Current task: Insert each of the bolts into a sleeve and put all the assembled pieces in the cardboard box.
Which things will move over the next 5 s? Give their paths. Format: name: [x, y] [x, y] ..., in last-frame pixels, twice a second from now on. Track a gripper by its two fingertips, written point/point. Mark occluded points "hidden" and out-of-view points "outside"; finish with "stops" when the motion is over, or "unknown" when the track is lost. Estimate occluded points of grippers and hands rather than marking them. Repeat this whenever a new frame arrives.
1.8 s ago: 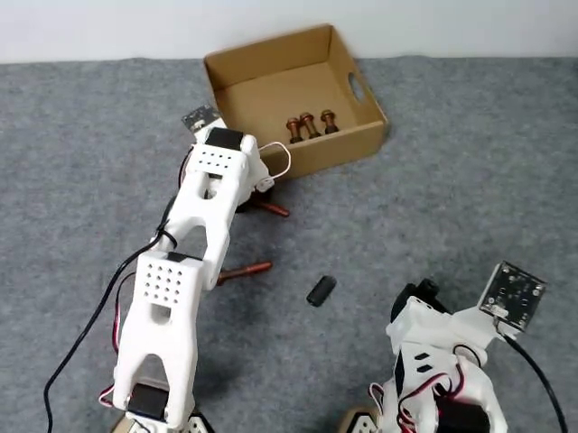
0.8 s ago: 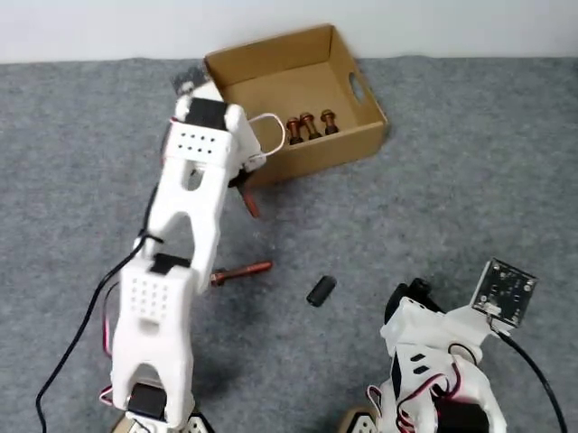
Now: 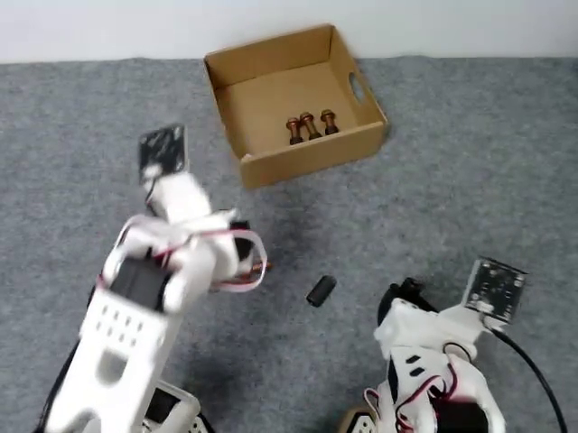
copper bolt: [238, 260] [227, 255] [247, 255] [253, 260] [260, 266] [272, 282] [284, 297] [283, 299] [307, 281] [388, 233] [384, 121]
black sleeve: [409, 290] [344, 300] [297, 302] [292, 300] [288, 299] [287, 304] [285, 308] [280, 309] [305, 291] [382, 265] hidden
left gripper: [228, 235]/[243, 232] [210, 240]/[228, 237] [226, 243]/[248, 241] [231, 245]/[254, 242] [238, 250]/[261, 249] [250, 268]/[277, 277] [261, 286]/[293, 305] [254, 293]/[287, 318] [217, 271]/[227, 274] [162, 250]/[170, 250] [155, 261]/[163, 261]
right gripper: [394, 286]/[415, 293] [331, 304]/[351, 301] [288, 310]/[306, 295] [279, 304]/[298, 289] [272, 300]/[291, 284] [273, 303]/[293, 286] [275, 307]/[294, 287] [269, 306]/[290, 286] [294, 284]/[314, 268] [368, 230]/[393, 233] [365, 124]/[387, 128]

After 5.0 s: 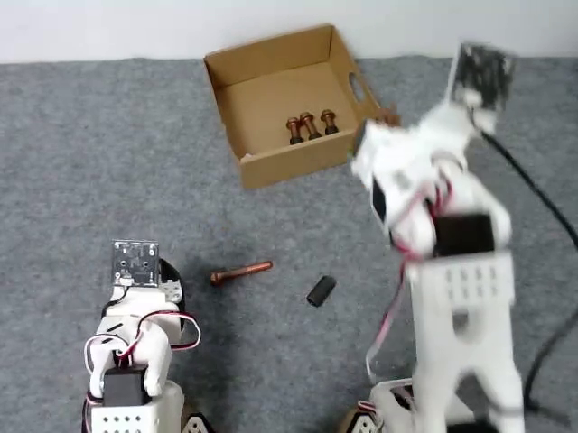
copper bolt: [384, 121] hidden hidden hidden [288, 142] stops
left gripper: [155, 261]/[163, 261] [156, 268]/[163, 268] [156, 268]/[163, 268] [146, 268]/[153, 268] [136, 267]/[143, 267] stops
right gripper: [365, 124]/[387, 128] [316, 85]/[336, 85] [301, 133]/[320, 132] [303, 137]/[326, 134] [305, 140]/[333, 137] [304, 183]/[333, 177] [303, 235]/[332, 228] [303, 288]/[331, 278] [304, 289]/[330, 281] [305, 291]/[329, 283] [306, 292]/[328, 286]

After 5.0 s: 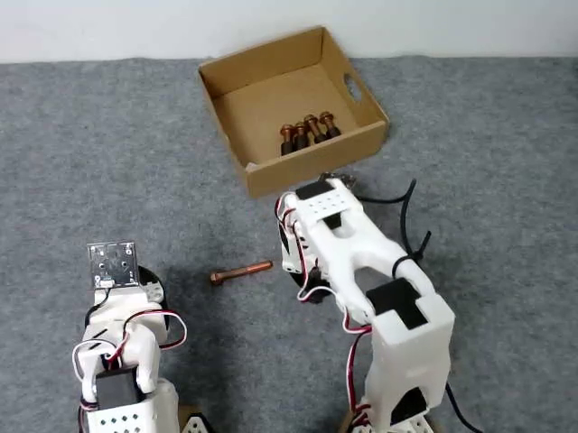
copper bolt: [240, 272] [240, 272] [240, 272] [240, 272] [240, 272] [240, 272] [240, 272] [240, 264] [239, 259] stops
black sleeve: [320, 290] [327, 270] [333, 254] hidden hidden [424, 288] stops
left gripper: [134, 267]/[141, 267] [134, 267]/[141, 267] [136, 267]/[143, 267] [144, 266]/[151, 266] [144, 254]/[153, 254] [153, 251]/[161, 250] [195, 272]/[205, 270] [207, 257]/[217, 255] [208, 232]/[217, 230] [214, 251]/[256, 237] [214, 268]/[271, 247]
right gripper: [306, 292]/[328, 286] [316, 270]/[337, 268] [338, 255]/[359, 259] [396, 273]/[415, 281] [404, 283]/[423, 291] [409, 278]/[429, 287] stops

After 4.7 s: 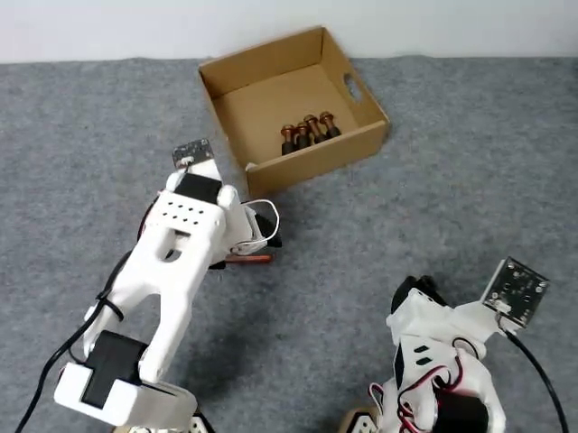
copper bolt: [239, 259] [233, 257] [227, 255] [224, 254] [224, 254] [209, 271] [202, 261] [194, 251] [192, 247] [210, 266] [247, 286]
black sleeve: [424, 288] [424, 288] [424, 288] [424, 288] [424, 288] [424, 288] [408, 288] [392, 288] [366, 291] [302, 303] [275, 315]
left gripper: [216, 268]/[280, 244] [214, 268]/[266, 248] [211, 269]/[251, 252] [204, 268]/[239, 252] [194, 268]/[228, 250] [192, 266]/[208, 258] [187, 255]/[204, 249] [181, 243]/[201, 239] [179, 237]/[200, 235] [191, 253]/[212, 253] [229, 266]/[251, 266]
right gripper: [411, 278]/[431, 288] [411, 278]/[431, 288] [411, 278]/[431, 288] [411, 278]/[431, 288] [411, 278]/[431, 288] [411, 278]/[431, 288] [394, 279]/[415, 287] [377, 281]/[399, 287] [351, 287]/[373, 288] [287, 308]/[308, 294] [259, 319]/[275, 299]

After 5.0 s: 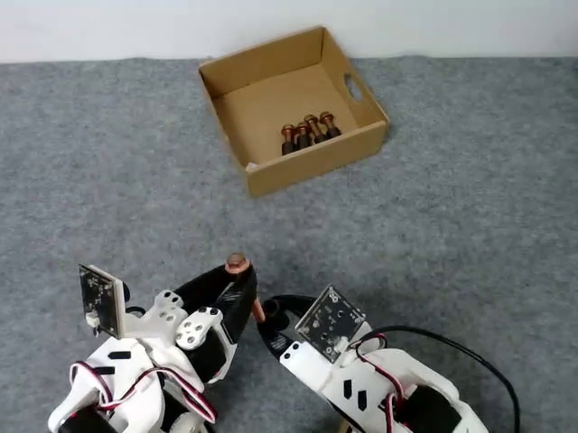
copper bolt: [247, 286] [249, 283] [251, 280] [253, 280] [253, 289] [256, 303] [279, 306] [320, 276] [358, 250] [356, 203] [341, 133]
black sleeve: [275, 315] [275, 315] [274, 316] [271, 314] [270, 313] [270, 315] [279, 310] [320, 285] [355, 264] [354, 215] [338, 143]
left gripper: [229, 266]/[251, 266] [230, 262]/[252, 262] [230, 257]/[253, 258] [234, 257]/[256, 258] [236, 273]/[259, 277] [237, 291]/[263, 301] [229, 285]/[260, 297] [205, 272]/[222, 277] [186, 262]/[193, 262] [179, 277]/[186, 277] [173, 289]/[181, 289]
right gripper: [259, 319]/[275, 299] [259, 320]/[275, 299] [258, 320]/[275, 300] [256, 318]/[273, 297] [255, 317]/[272, 296] [255, 318]/[272, 296] [264, 311]/[282, 291] [305, 280]/[327, 268] [342, 253]/[368, 251] [339, 204]/[363, 207] [322, 133]/[345, 137]

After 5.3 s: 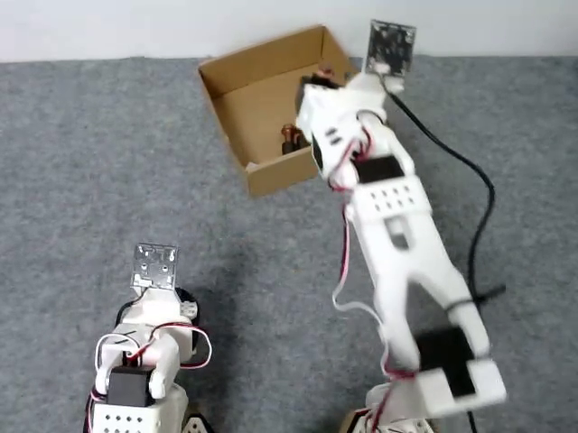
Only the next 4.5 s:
copper bolt: [324, 80] [305, 114] [299, 128] [297, 134] stops
black sleeve: [321, 88] hidden [284, 136] stops
right gripper: [304, 78]/[327, 82] [295, 118]/[315, 116] [295, 132]/[317, 128] [309, 128]/[331, 126] [355, 141]/[376, 142] [417, 171]/[434, 176] [429, 232]/[441, 234] [412, 263]/[421, 265] [391, 292]/[400, 293] [383, 311]/[391, 311]

